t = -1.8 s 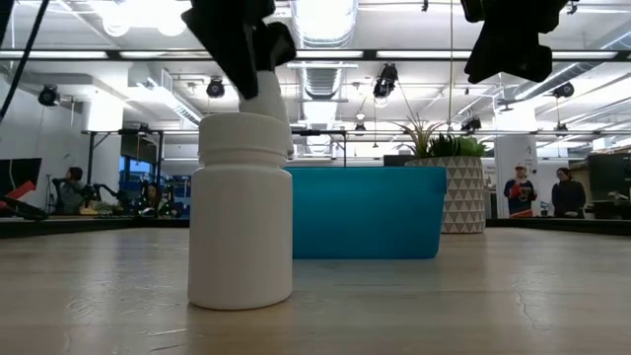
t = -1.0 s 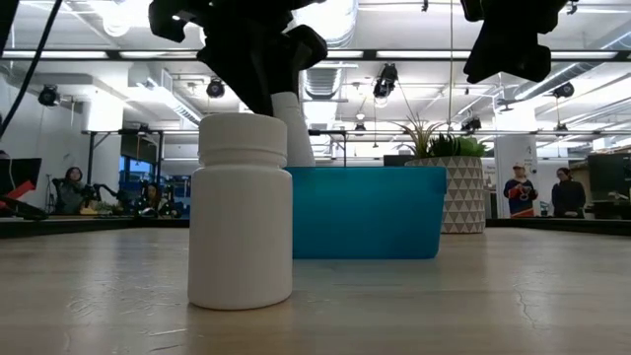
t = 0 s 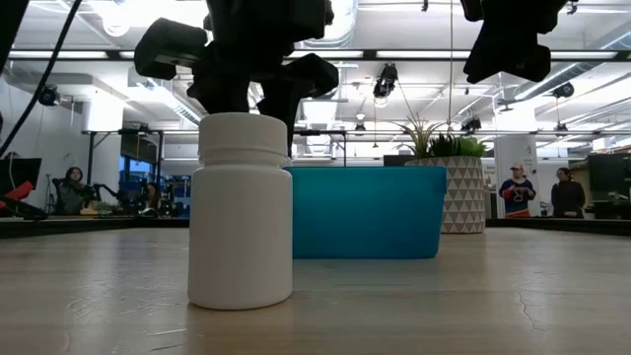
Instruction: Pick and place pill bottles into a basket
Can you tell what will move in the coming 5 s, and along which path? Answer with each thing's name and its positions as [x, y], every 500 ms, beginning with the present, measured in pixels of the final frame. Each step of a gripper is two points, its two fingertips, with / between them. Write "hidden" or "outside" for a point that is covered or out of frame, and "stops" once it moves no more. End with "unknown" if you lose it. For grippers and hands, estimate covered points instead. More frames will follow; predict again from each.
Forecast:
robot's left gripper: [281, 159]/[255, 160] [275, 168]/[247, 169] [276, 174]/[247, 175] [278, 174]/[245, 175] [285, 167]/[251, 167] [290, 144]/[258, 143] [313, 63]/[302, 53] [291, 11]/outside outside [263, 8]/outside outside
robot's right gripper: [465, 75]/[467, 82] [463, 76]/[465, 82] [460, 73]/[462, 80] [460, 73]/[462, 79] [460, 73]/[462, 79] [460, 73]/[462, 79] [469, 69]/[471, 76] [548, 20]/[543, 40] outside/[629, 86] [599, 63]/[612, 86] [616, 117]/outside

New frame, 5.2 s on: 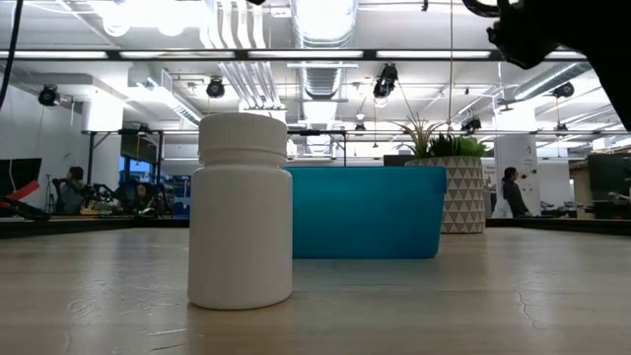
white pill bottle: hidden hidden hidden hidden [600, 35] [454, 35] [395, 76] [380, 126] [375, 154] [387, 169] [394, 185]
robot's left gripper: outside outside outside outside [253, 1]/outside outside outside outside outside outside outside
robot's right gripper: outside outside outside outside outside/[606, 33] [442, 7]/[455, 33] [394, 54]/[405, 75] [381, 109]/[390, 122] [376, 133]/[381, 140] [391, 153]/[394, 157] [401, 165]/[403, 169]

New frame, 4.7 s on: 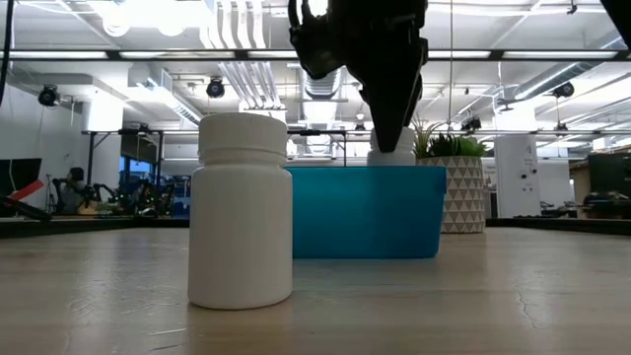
white pill bottle: [391, 175] [395, 192] [399, 206] stops
robot's left gripper: outside outside outside outside outside [262, 33]/[260, 22] [246, 5]/outside outside outside outside outside
robot's right gripper: [387, 153]/[391, 158] [397, 165]/[400, 170] [394, 165]/[398, 172] [393, 145]/[398, 154] [391, 44]/[402, 54] [429, 15]/[440, 32] [355, 55]/[366, 70] [319, 98]/[332, 110] [291, 140]/[312, 150] [299, 169]/[322, 176] [300, 184]/[323, 189]

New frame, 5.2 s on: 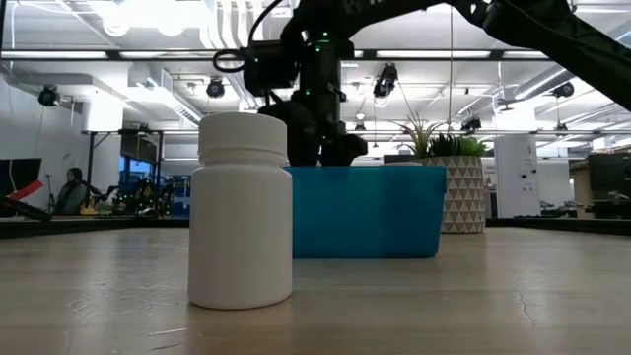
white pill bottle: hidden hidden hidden [314, 178] [316, 142] [318, 106] [323, 137] [327, 166] [331, 191] [330, 203] hidden
robot's right gripper: [304, 197]/[327, 200] [305, 205]/[325, 208] [303, 206]/[319, 208] [307, 194]/[322, 197] [311, 125]/[324, 132] [312, 95]/[325, 106] [319, 123]/[333, 131] [325, 157]/[339, 161] [326, 179]/[340, 182] [321, 191]/[337, 193] [321, 195]/[338, 196]

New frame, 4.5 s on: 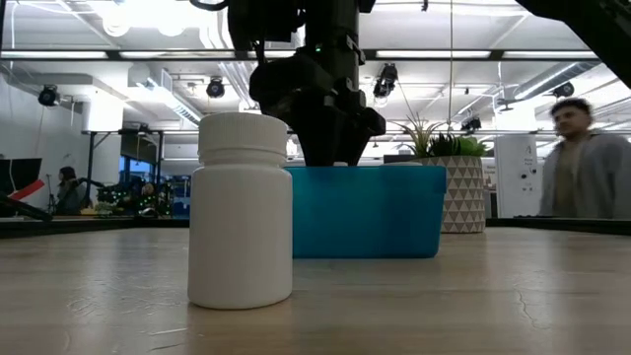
robot's right gripper: [321, 191]/[337, 193] [321, 195]/[338, 196] [316, 193]/[334, 195] [318, 186]/[340, 189] [318, 103]/[339, 117] outside/[368, 1] outside outside outside outside outside

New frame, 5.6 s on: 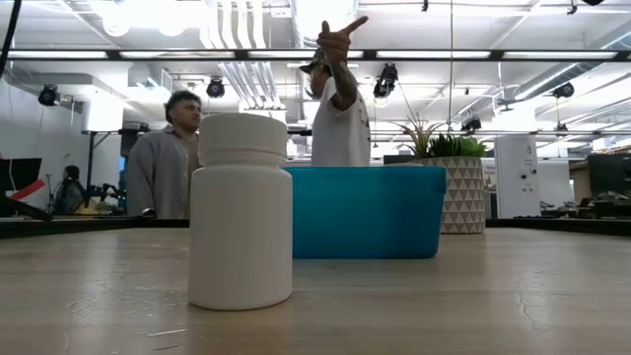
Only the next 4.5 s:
white pill bottle: [241, 211] [241, 211] [241, 211] [241, 211] [241, 211] [241, 211] [241, 211] [241, 211] [245, 207] [269, 107]
robot's left gripper: outside outside outside [249, 28]/outside [277, 94]/[272, 22] [257, 139]/[242, 83] [256, 172]/[239, 133] [250, 210]/[223, 191] [258, 193]/[244, 176] [266, 114]/[256, 77]

